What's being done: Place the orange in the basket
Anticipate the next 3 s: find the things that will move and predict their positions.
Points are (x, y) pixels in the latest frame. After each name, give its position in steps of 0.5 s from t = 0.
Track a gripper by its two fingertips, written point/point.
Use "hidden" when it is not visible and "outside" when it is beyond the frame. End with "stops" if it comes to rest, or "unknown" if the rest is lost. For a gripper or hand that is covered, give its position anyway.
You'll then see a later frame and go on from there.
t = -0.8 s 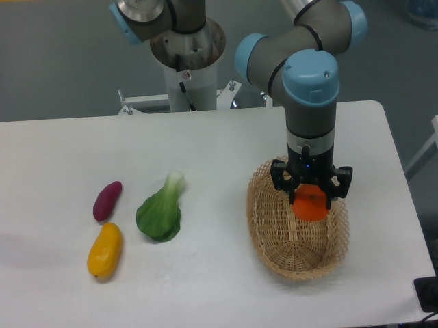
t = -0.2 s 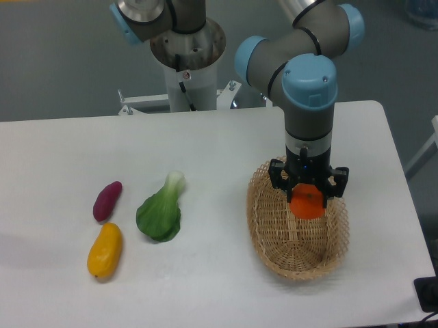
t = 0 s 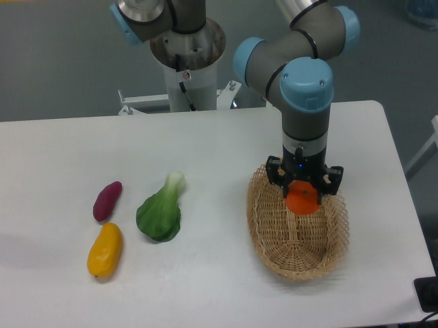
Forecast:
orange: (302, 198) (292, 198) stops
gripper: (317, 200)/(288, 194) (306, 201)/(279, 194) (304, 198)/(279, 192) (304, 200)/(277, 192) (321, 197)/(284, 188) (337, 191)/(296, 182) unknown

